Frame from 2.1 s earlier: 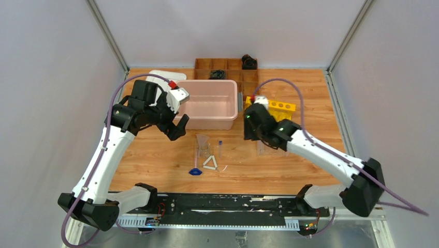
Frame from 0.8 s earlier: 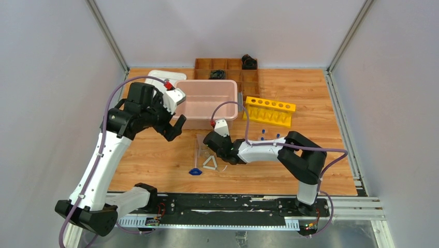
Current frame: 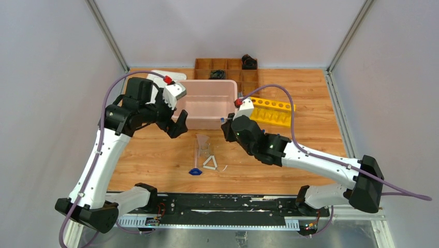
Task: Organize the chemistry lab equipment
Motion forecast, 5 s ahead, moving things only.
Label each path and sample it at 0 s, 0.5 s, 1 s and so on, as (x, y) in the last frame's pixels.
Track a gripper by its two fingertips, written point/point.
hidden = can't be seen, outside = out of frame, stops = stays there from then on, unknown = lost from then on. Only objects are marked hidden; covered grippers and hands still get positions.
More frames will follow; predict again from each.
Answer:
blue-capped test tube: (223, 125) (199, 109) (192, 105) (193, 107) hidden hidden (194, 127) hidden hidden hidden (272, 145)
robot's left gripper: (174, 114)/(188, 129) (187, 108)/(197, 119) (192, 112)/(196, 116) (194, 117)/(196, 118) (187, 125)/(189, 127) (185, 125)/(186, 127) (176, 115)/(189, 132) (173, 115)/(187, 130) stops
robot's right gripper: (223, 125)/(224, 125) (197, 106)/(198, 106) (190, 105)/(192, 105) (188, 104)/(195, 104) (180, 112)/(189, 111) (183, 118)/(186, 118) (214, 121)/(215, 121) (278, 137)/(279, 137) (278, 140)/(279, 140) (275, 139)/(276, 139) (273, 141)/(274, 141)

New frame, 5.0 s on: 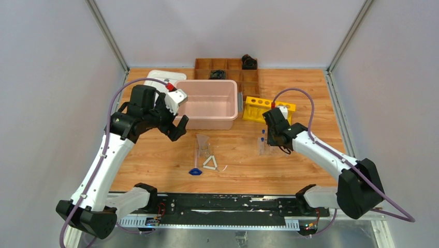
small glass flask: (205, 149) (205, 149) (205, 149) (205, 149) (205, 149) hidden hidden hidden hidden hidden (222, 104)
robot's left gripper: (172, 116)/(186, 131) (171, 116)/(186, 131) (169, 116)/(184, 130) (158, 120)/(175, 132) (156, 122)/(173, 133) (155, 122)/(173, 133) (155, 122)/(173, 133) (157, 121)/(174, 132) stops
robot's right gripper: (273, 141)/(274, 141) (269, 139)/(277, 139) (233, 137)/(245, 134) (203, 144)/(208, 141) (201, 149)/(203, 147) (201, 149)/(201, 149) (204, 143)/(204, 143) (211, 96)/(211, 96) (222, 95)/(222, 95) (218, 101)/(222, 99) (212, 96)/(224, 92)

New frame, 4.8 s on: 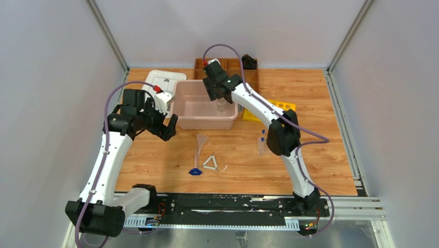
clear plastic funnel: (202, 143) hidden hidden hidden hidden hidden hidden hidden hidden hidden (223, 105)
robot's left gripper: (159, 121)/(176, 132) (157, 118)/(175, 129) (155, 117)/(173, 128) (154, 118)/(172, 129) (155, 118)/(173, 130) (155, 118)/(172, 130) (155, 118)/(172, 130) (154, 118)/(172, 130) (156, 117)/(173, 129) (163, 126)/(176, 143) (181, 143)/(177, 164)
robot's right gripper: (214, 96)/(224, 92) (198, 132)/(209, 125) (198, 157)/(207, 150) (201, 152)/(206, 150) (199, 149)/(205, 146) (201, 148)/(205, 146) (204, 147)/(204, 147) (200, 140)/(200, 140) (213, 98)/(213, 98) (212, 105)/(221, 100) (234, 125)/(242, 122)

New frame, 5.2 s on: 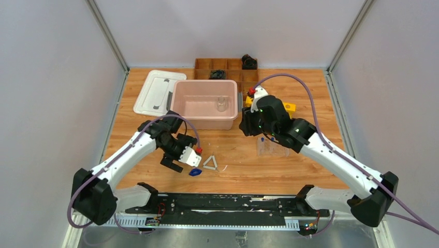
graduated cylinder with blue base: (193, 161) (193, 161) hidden hidden hidden hidden (203, 112) stops
white clay triangle: (211, 164) (211, 164) (211, 164) (211, 164) (211, 164) (211, 164) (211, 164) (211, 164) (213, 164) (213, 143) (217, 108)
robot's left gripper: (187, 147)/(177, 166) (194, 154)/(183, 165) (190, 159)/(187, 163) (187, 158)/(184, 162) (199, 102)/(199, 107) (199, 107)/(199, 111) (200, 100)/(202, 116) (169, 65)/(184, 83) (145, 91)/(164, 101) (138, 100)/(158, 107) (137, 114)/(156, 118)
robot's right gripper: (240, 126)/(247, 123) (250, 127)/(253, 127) (255, 128)/(256, 128) (257, 127)/(257, 127) (257, 127)/(257, 127) (257, 129)/(257, 129) (235, 143)/(239, 142) (211, 158)/(217, 155) (214, 160)/(216, 159) (215, 141)/(215, 141) (220, 99)/(220, 99)

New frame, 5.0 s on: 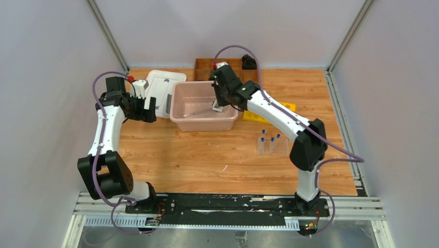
white bin lid: (160, 93) (160, 93) (160, 93) (160, 93) (160, 93) (159, 94) (157, 98) (151, 96) (131, 82) (144, 78) (169, 89)
robot's left gripper: (137, 115)/(156, 119) (140, 118)/(156, 117) (137, 110)/(151, 108) (131, 92)/(140, 93) (133, 95)/(141, 96) (135, 99)/(141, 99) (135, 106)/(136, 106) (129, 99)/(129, 99) (121, 88)/(122, 88) (126, 77)/(127, 77) (151, 85)/(151, 85)
robot's right gripper: (220, 101)/(220, 101) (219, 111)/(227, 108) (223, 111)/(229, 108) (227, 119)/(231, 117) (229, 123)/(232, 122) (231, 123)/(231, 123) (233, 125)/(233, 125) (231, 133)/(231, 133) (235, 137)/(235, 137) (236, 131)/(238, 130) (231, 119)/(243, 111)

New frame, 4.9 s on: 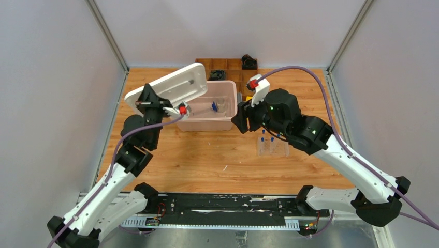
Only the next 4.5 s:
white bin lid: (167, 88) (186, 96) (191, 99) (192, 98) (202, 90) (214, 83) (209, 95) (207, 105) (208, 109) (208, 110)
robot's left gripper: (148, 84)/(148, 84) (171, 89)/(171, 89) (181, 95)/(181, 95) (183, 95)/(183, 95) (180, 86)/(181, 94) (160, 79)/(174, 101) (157, 100)/(175, 117) (159, 101)/(176, 115) (164, 99)/(181, 113) (166, 99)/(182, 110)
robot's right gripper: (232, 119)/(243, 112) (231, 123)/(242, 106) (228, 117)/(236, 99) (219, 110)/(221, 104) (225, 97)/(226, 93) (233, 93)/(233, 90) (216, 105)/(216, 103) (215, 126)/(213, 111) (217, 138)/(219, 119) (222, 148)/(225, 129)

